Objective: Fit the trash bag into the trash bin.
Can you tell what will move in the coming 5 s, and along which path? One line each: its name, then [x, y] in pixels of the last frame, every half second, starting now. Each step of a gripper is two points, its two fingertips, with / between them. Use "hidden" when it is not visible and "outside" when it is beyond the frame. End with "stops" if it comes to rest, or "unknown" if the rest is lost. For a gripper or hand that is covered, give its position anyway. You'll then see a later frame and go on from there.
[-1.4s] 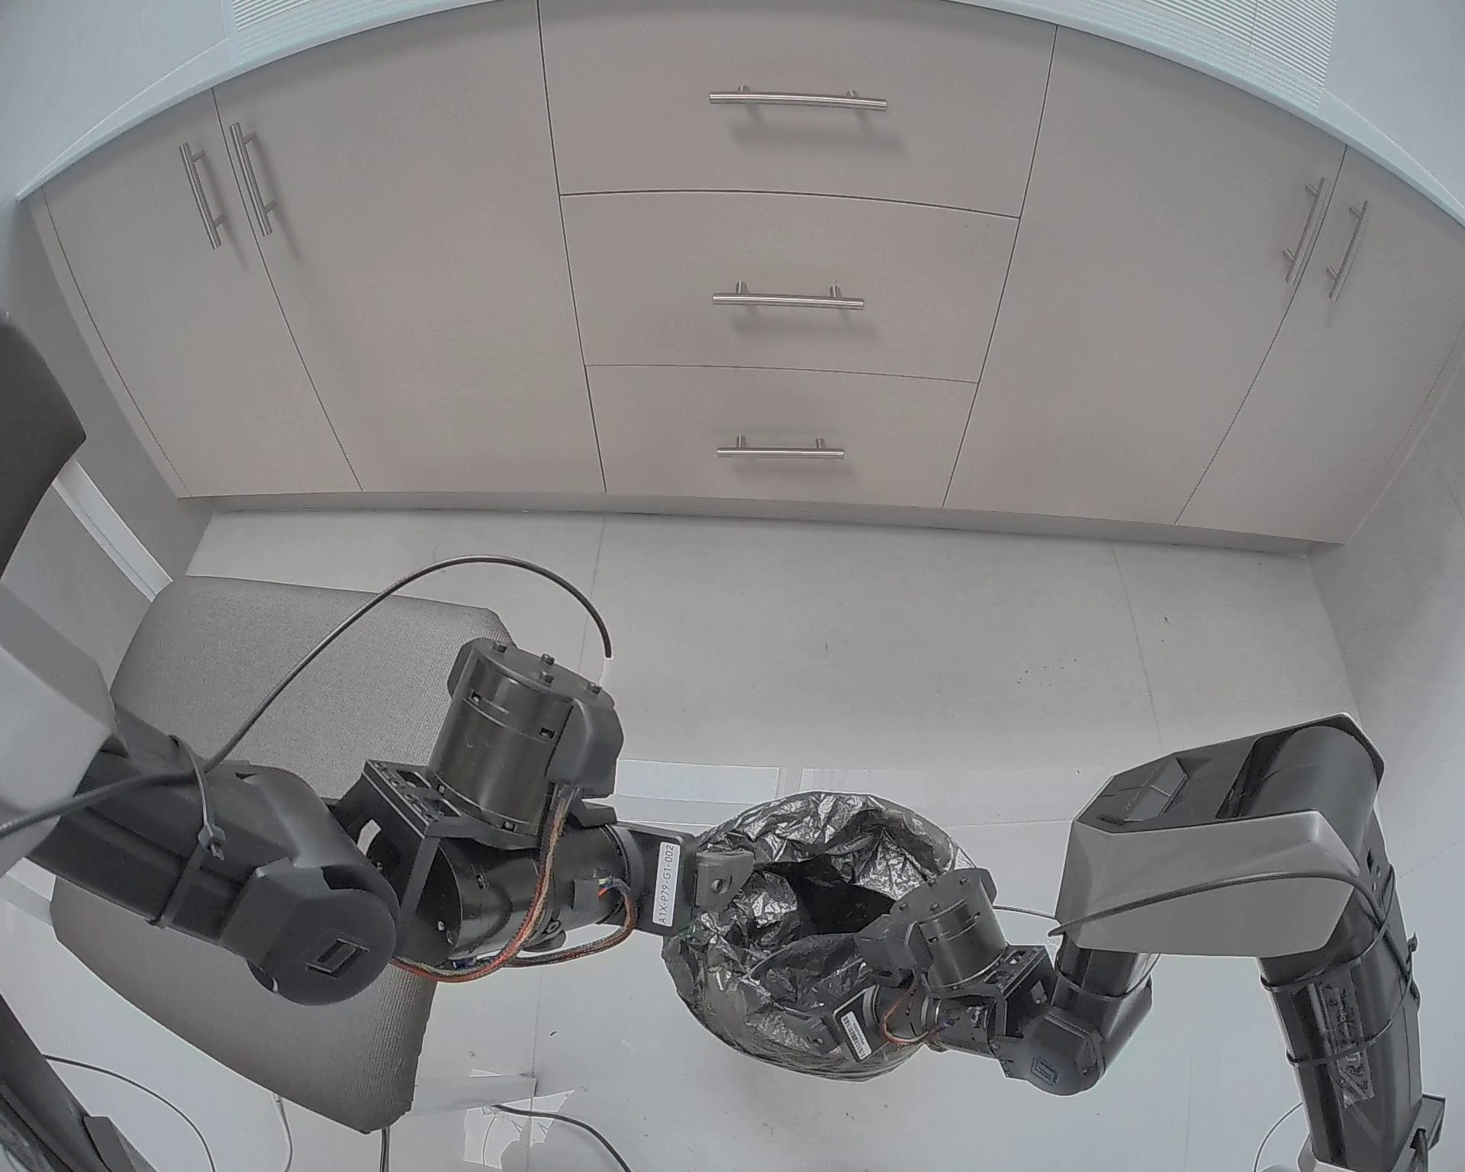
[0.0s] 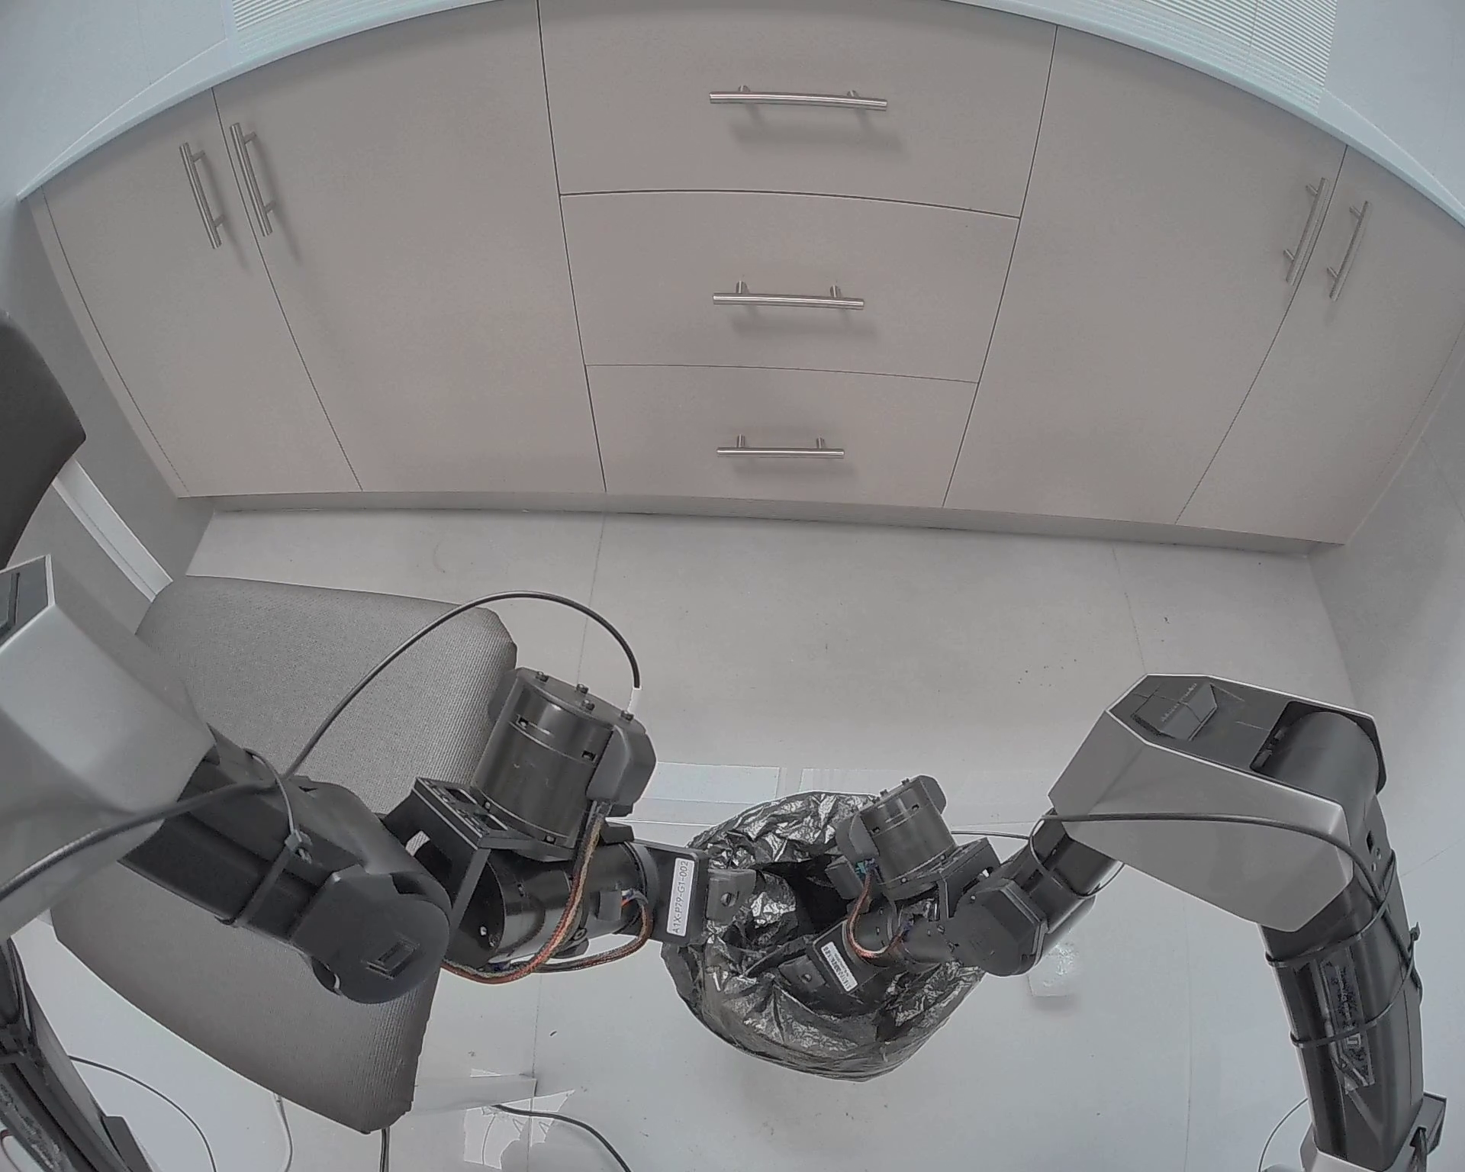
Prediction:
robot's left gripper: [611, 853]/[745, 879] [611, 853]/[744, 878] [609, 851]/[742, 876] [608, 851]/[741, 876] [608, 852]/[742, 878] [609, 852]/[742, 877] [614, 832]/[749, 852] [510, 756]/[655, 758] [110, 708]/[207, 671] outside/[67, 822] outside/[14, 885]
robot's right gripper: [792, 965]/[875, 907] [792, 937]/[872, 869] [806, 993]/[885, 914] [797, 1010]/[872, 936] [806, 1049]/[878, 971] [804, 1037]/[878, 960] [809, 985]/[900, 917] [870, 917]/[980, 850] [925, 821]/[1040, 766] [921, 789]/[1022, 758] [939, 817]/[1031, 786]

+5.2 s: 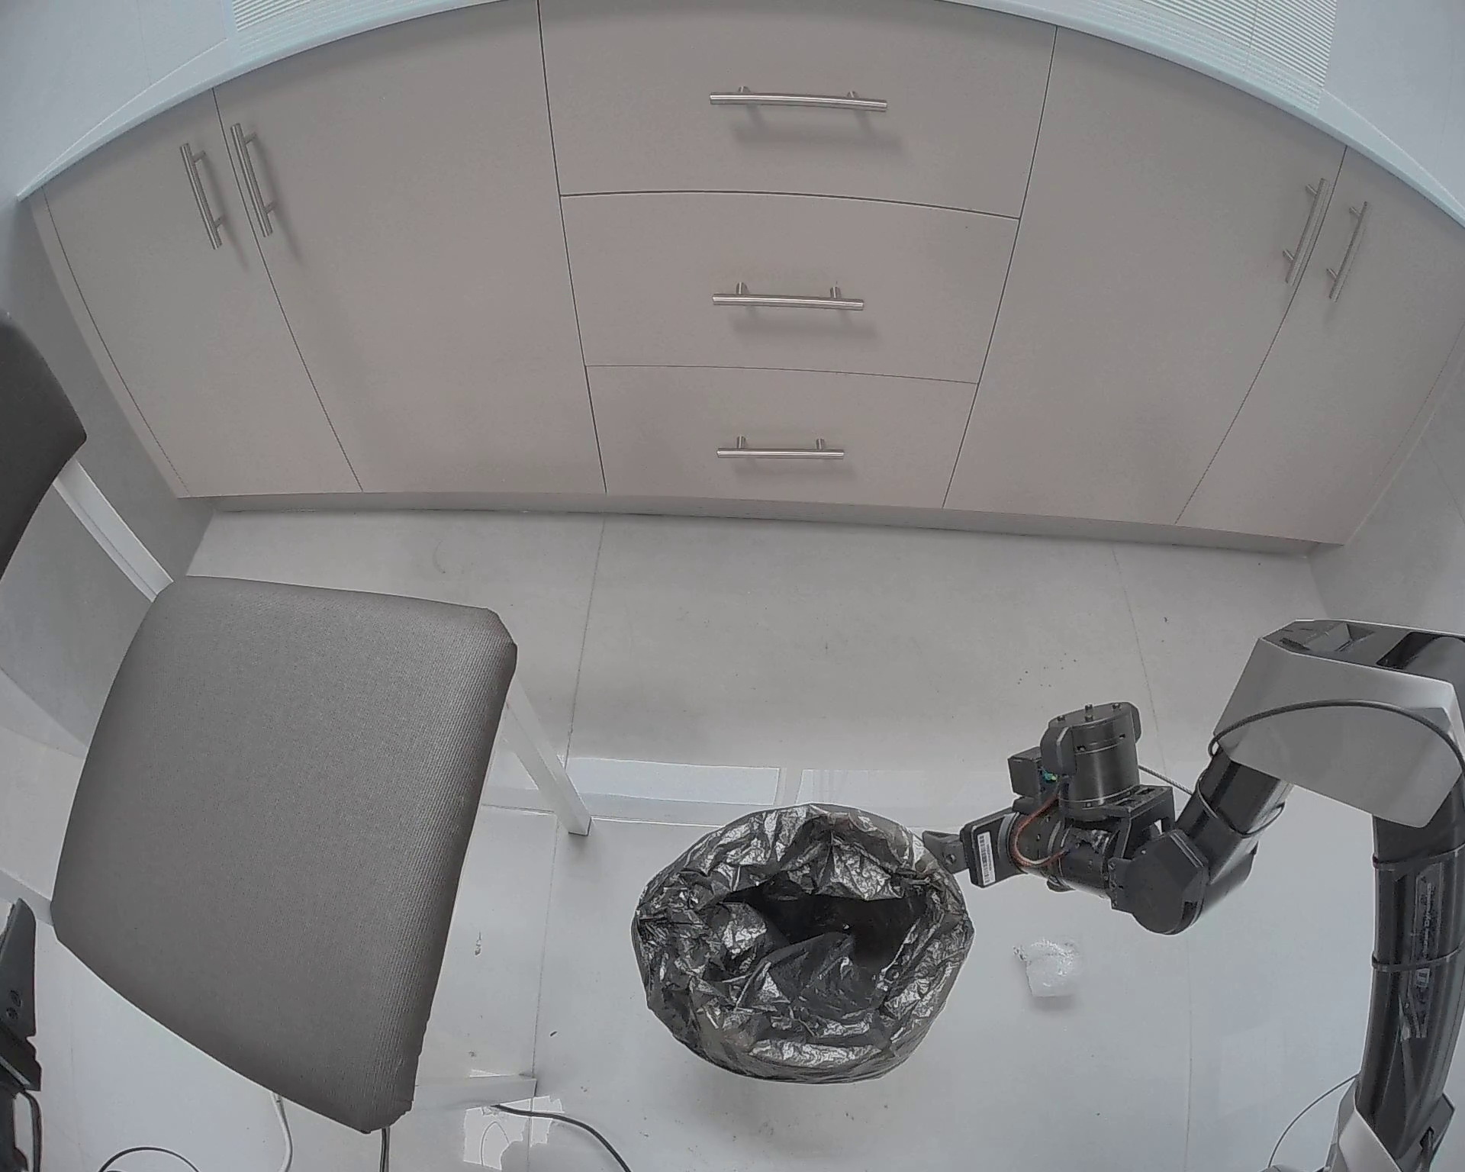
robot's left gripper: outside/[23, 908] outside/[65, 970] [9, 993]/[80, 990] [13, 997]/[85, 995] [17, 1001]/[90, 999] [31, 1011]/[107, 1010] [14, 989]/[84, 987] [35, 987]/[119, 1002] [50, 986]/[146, 1023] [51, 986]/[147, 1023] [68, 989]/[173, 1043]
robot's right gripper: [934, 837]/[1024, 802] [917, 870]/[1008, 824] [926, 844]/[1016, 806] [927, 841]/[1015, 805] [929, 834]/[1017, 799] [917, 861]/[1003, 824] [910, 860]/[999, 821] [905, 815]/[1001, 773] [933, 764]/[1028, 731] [975, 687]/[1062, 670] [990, 658]/[1071, 643]

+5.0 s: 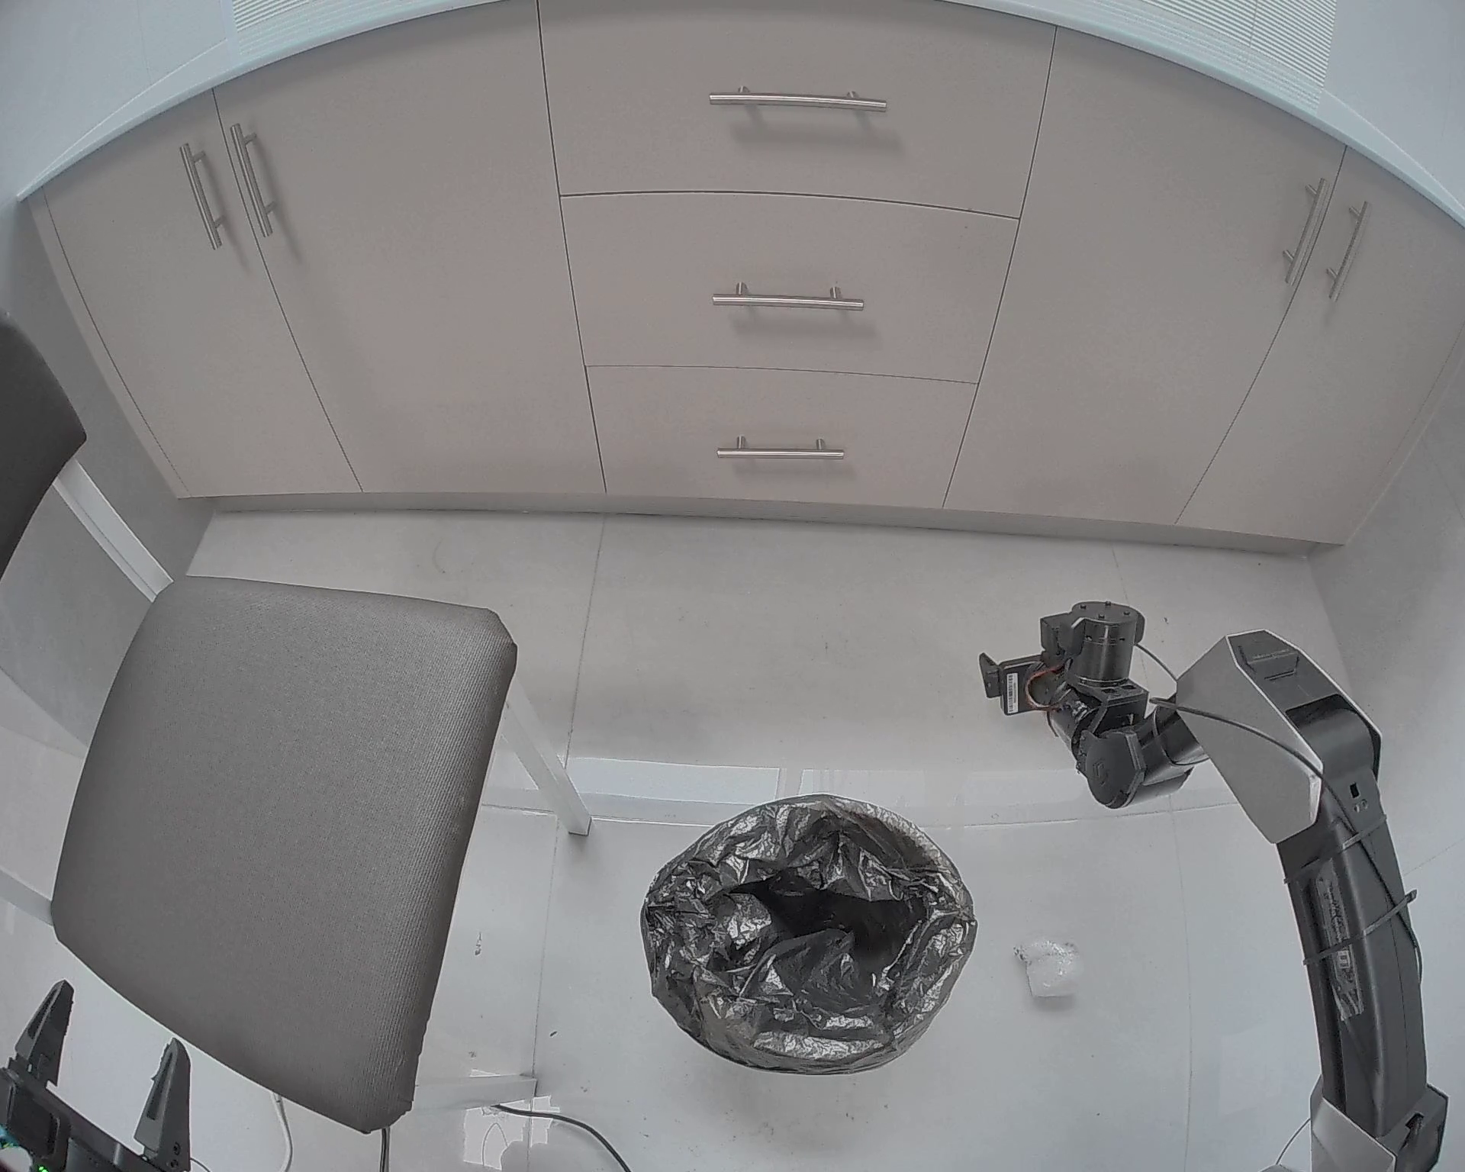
black trash bag: [808, 934] [808, 934] [808, 934] [808, 934] [808, 934] [808, 934] [804, 883] [803, 859] stops
round trash bin: [808, 939] [808, 939] [808, 939] [808, 939] [808, 939] [808, 939] [804, 889] [803, 866] stops
crumpled white wad: [1046, 968] [1046, 968] [1046, 968] [1046, 968] [1046, 968] [1046, 968] [1042, 934] [1040, 919] [1038, 919] [1037, 920] [1049, 868]
robot's right gripper: [990, 658]/[1071, 643] [990, 689]/[1067, 672] [985, 817]/[1054, 786] [996, 913]/[1056, 865] [1022, 972]/[1076, 917] [1024, 963]/[1079, 910] [1022, 960]/[1077, 906] [1021, 940]/[1079, 889] [1033, 926]/[1073, 892] [1034, 916]/[1053, 902] [1039, 953]/[1059, 940]

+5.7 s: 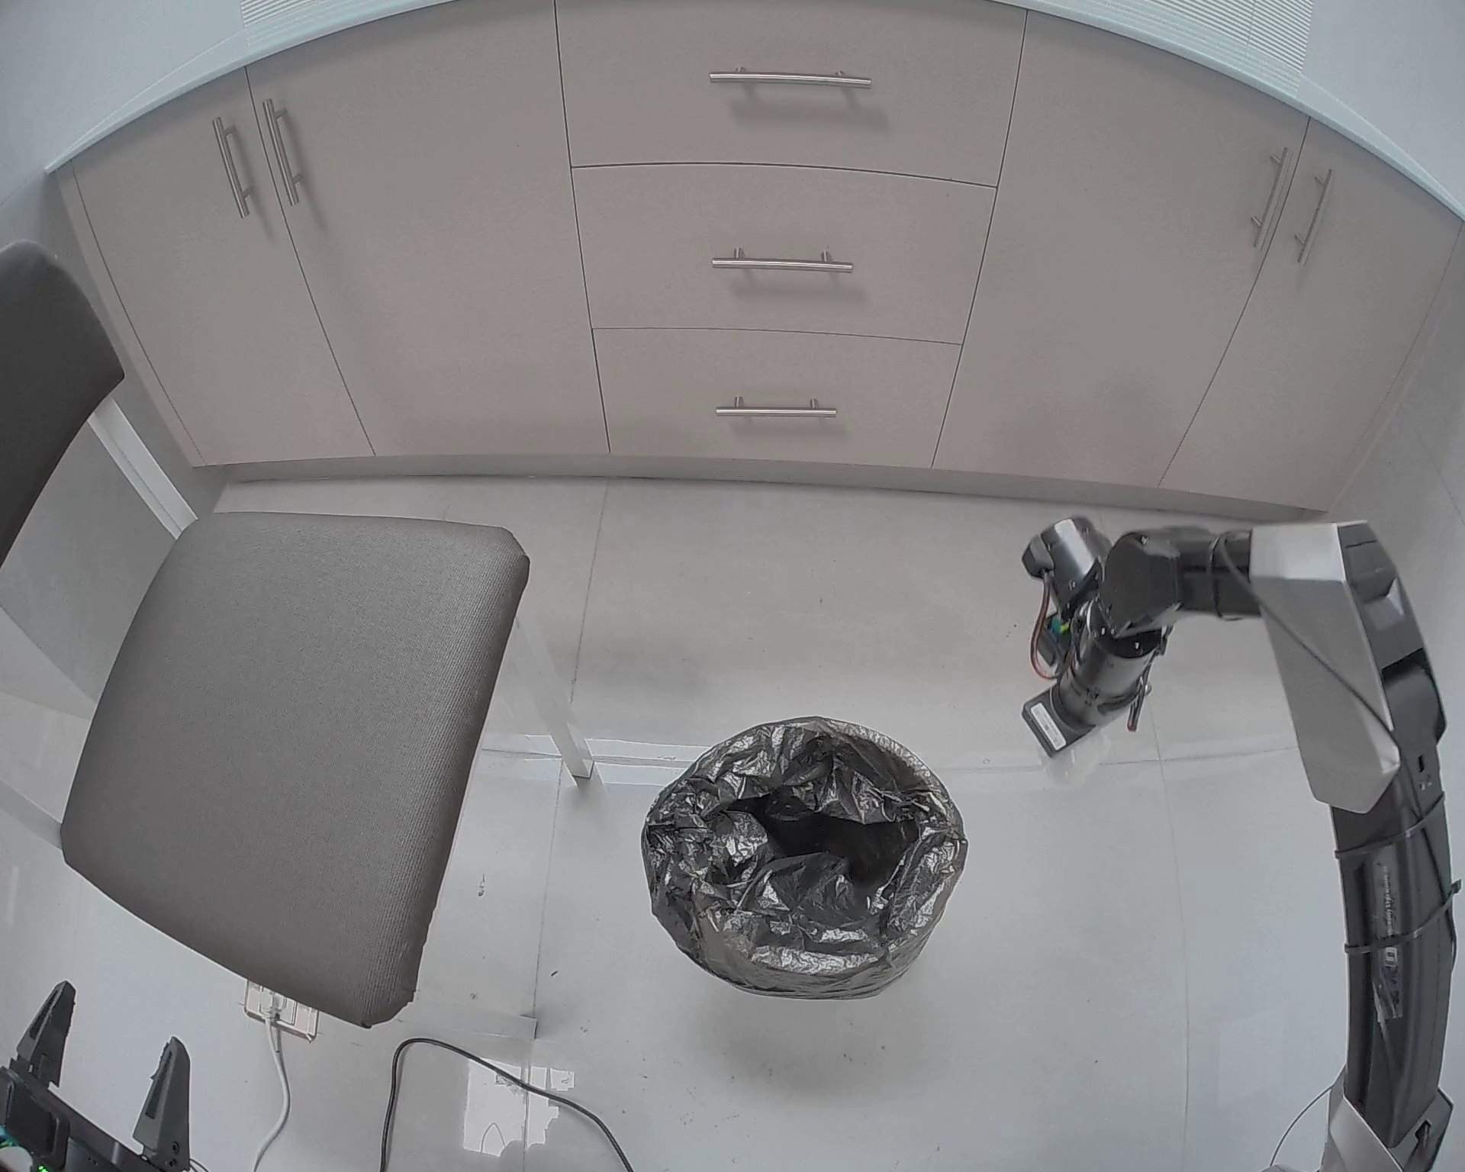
crumpled white wad: [1078, 746] [991, 683] [901, 738] [845, 797] hidden hidden hidden hidden hidden hidden hidden
robot's right gripper: [1060, 744]/[1083, 728] [962, 650]/[988, 618] [892, 708]/[917, 673] [818, 792]/[840, 762] [820, 821]/[841, 793] [814, 834]/[841, 796] [792, 860]/[861, 768] [787, 860]/[858, 767] [814, 800]/[888, 702] [1017, 530]/[1118, 437] [1435, 309]/outside

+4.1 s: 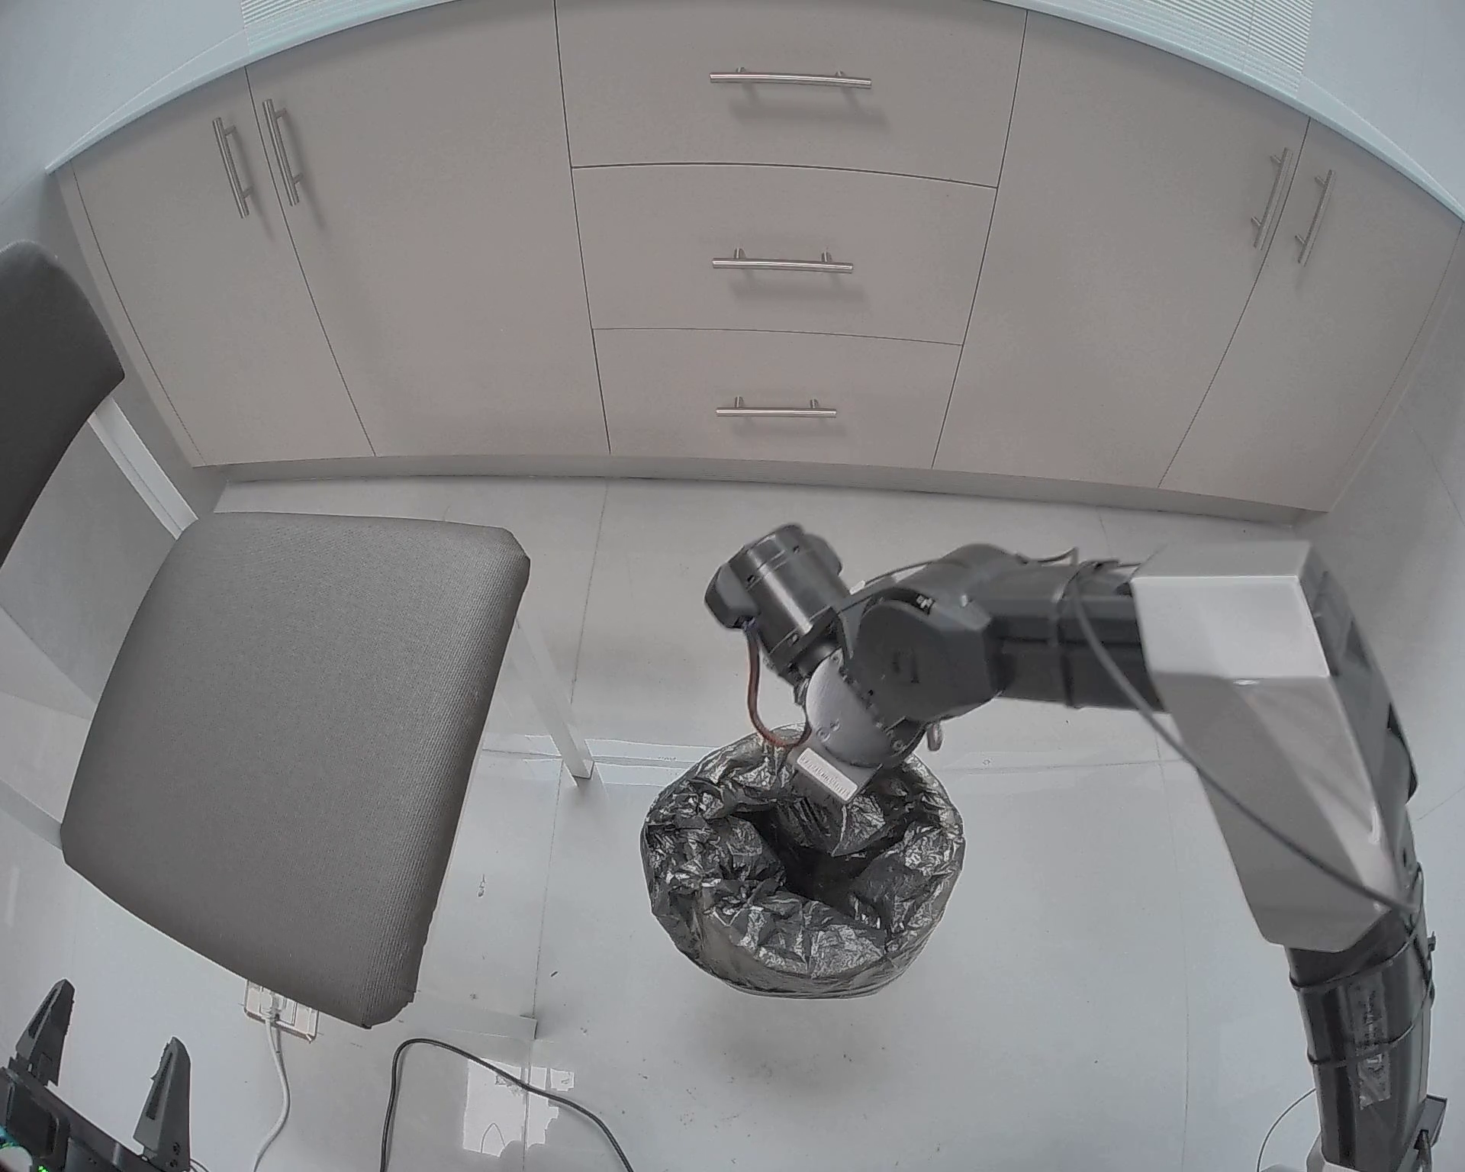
robot's right gripper: [835, 765]/[912, 664] [1100, 462]/[1203, 382] outside outside outside outside outside outside outside [1350, 1023]/[1423, 949] [1373, 991]/[1449, 942]

